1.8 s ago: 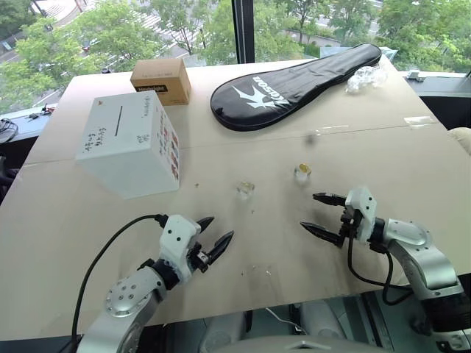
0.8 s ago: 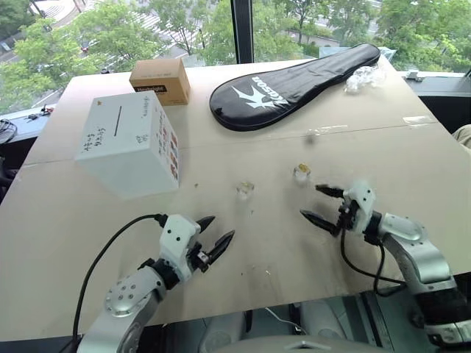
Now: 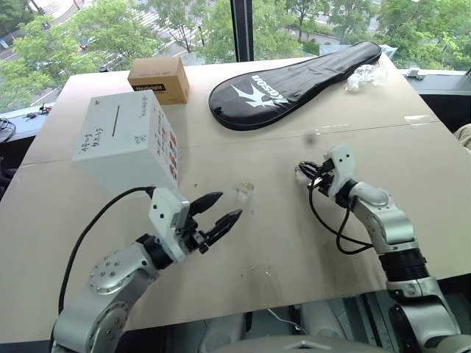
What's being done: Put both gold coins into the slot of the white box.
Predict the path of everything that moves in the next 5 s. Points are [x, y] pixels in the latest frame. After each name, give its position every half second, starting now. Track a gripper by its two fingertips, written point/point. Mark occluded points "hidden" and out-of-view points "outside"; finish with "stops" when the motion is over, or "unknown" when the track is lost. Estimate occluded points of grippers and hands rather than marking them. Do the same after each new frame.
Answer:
gold coin: [304, 168] [272, 151] [255, 142] [252, 141] [252, 139] [224, 119] [147, 101] [110, 113] [103, 123] [106, 124] [110, 123]
left gripper: [223, 193]/[242, 210] [238, 163]/[245, 166] [247, 151]/[250, 149] [248, 148]/[251, 146] [247, 144]/[249, 141] [219, 123]/[221, 121] [144, 103]/[147, 103] [108, 114]/[111, 114] [102, 125]/[105, 125] [106, 126]/[108, 126] [110, 126]/[113, 125]
right gripper: [299, 165]/[301, 163] [267, 147]/[269, 147] [250, 138]/[252, 139] [247, 136]/[249, 138] [245, 139]/[248, 139] [255, 141]/[263, 135] [251, 141]/[260, 117] [242, 141]/[249, 110] [244, 137]/[252, 108] stops

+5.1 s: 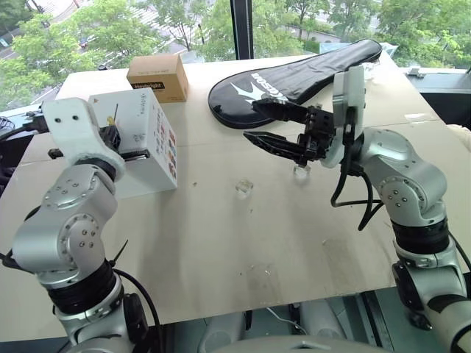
gold coin: [247, 187] [247, 187] [247, 187] [247, 187] [247, 187] [241, 185] [240, 185] [236, 179] [217, 168] [210, 167] [212, 166]
left gripper: [110, 126]/[113, 125] [107, 127]/[110, 127] [106, 128]/[109, 127] [107, 128]/[110, 127] [98, 129]/[118, 125] [157, 185]/[178, 191] [162, 223]/[181, 234] [163, 219]/[180, 228] [189, 179]/[194, 178] [205, 167]/[208, 164] [209, 165]/[212, 163]
right gripper: [243, 133]/[252, 104] [243, 133]/[252, 104] [242, 133]/[251, 104] [244, 135]/[253, 107] [244, 135]/[253, 107] [268, 179]/[276, 157] [245, 191]/[253, 178] [237, 179]/[239, 175] [220, 170]/[223, 165] [213, 169]/[216, 165] [215, 169]/[219, 164]

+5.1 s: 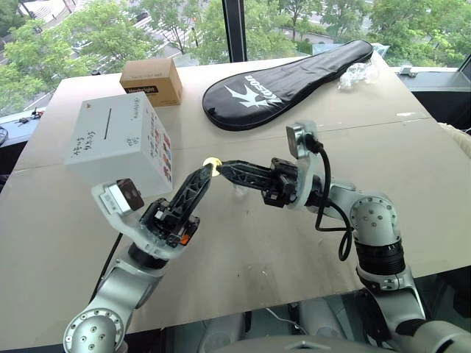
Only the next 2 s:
gold coin: [213, 166] [162, 147] [110, 128] hidden hidden
left gripper: [210, 165]/[212, 163] [159, 146]/[162, 145] [108, 127]/[112, 126] [91, 121]/[106, 118] [80, 116]/[114, 110]
right gripper: [216, 168]/[219, 163] [226, 156]/[232, 142] [236, 144]/[244, 121] [245, 143]/[253, 121] [256, 149]/[263, 129]

